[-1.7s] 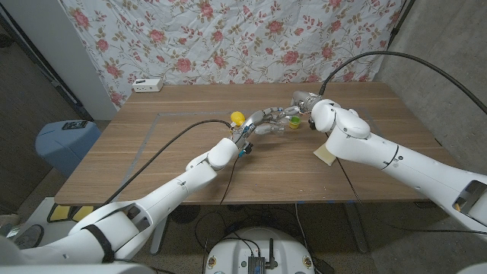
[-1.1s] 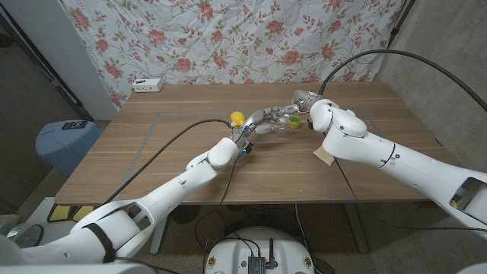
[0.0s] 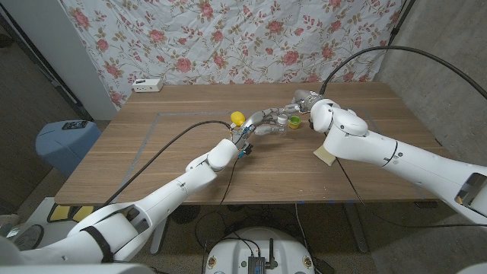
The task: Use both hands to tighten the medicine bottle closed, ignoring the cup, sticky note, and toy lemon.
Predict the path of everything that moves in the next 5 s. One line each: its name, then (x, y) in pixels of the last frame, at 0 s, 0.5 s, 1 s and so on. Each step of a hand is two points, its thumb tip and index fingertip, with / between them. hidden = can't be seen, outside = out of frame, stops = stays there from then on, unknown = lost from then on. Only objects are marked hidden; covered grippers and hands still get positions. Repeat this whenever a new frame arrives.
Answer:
clear medicine bottle with white cap: (282, 125) (280, 125) (278, 124) (274, 124) (268, 123) (262, 121) (256, 120) (250, 122) (245, 125) (241, 129) (239, 132)
left hand: (283, 129)/(283, 110) (282, 128)/(282, 109) (279, 127)/(280, 108) (275, 127)/(274, 108) (270, 126)/(268, 106) (265, 125)/(261, 105) (259, 124)/(255, 104) (253, 126)/(248, 104) (249, 129)/(243, 107) (245, 134)/(240, 112) (242, 137)/(237, 115)
right hand: (275, 113)/(280, 112) (277, 111)/(279, 110) (278, 109)/(280, 108) (278, 108)/(280, 106) (277, 106)/(281, 103) (278, 102)/(284, 98) (279, 98)/(288, 94) (281, 95)/(290, 93) (283, 94)/(291, 92) (288, 99)/(285, 92) (289, 107)/(287, 91)

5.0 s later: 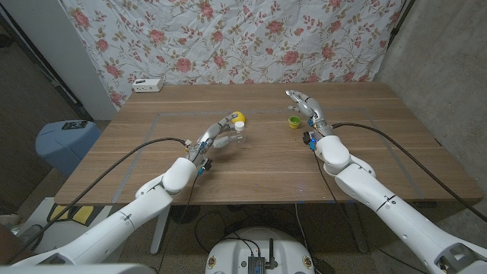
clear medicine bottle with white cap: (239, 132) (239, 136) (239, 140) (238, 141) (237, 143) (236, 145) stops
left hand: (242, 137)/(237, 115) (242, 140)/(237, 119) (242, 143)/(238, 122) (239, 144)/(238, 125) (239, 146)/(238, 127) (238, 147)/(237, 128) (237, 147)/(236, 128) stops
right hand: (289, 107)/(287, 91) (289, 107)/(291, 91) (289, 107)/(294, 92) (290, 108)/(296, 93) (290, 108)/(296, 93) stops

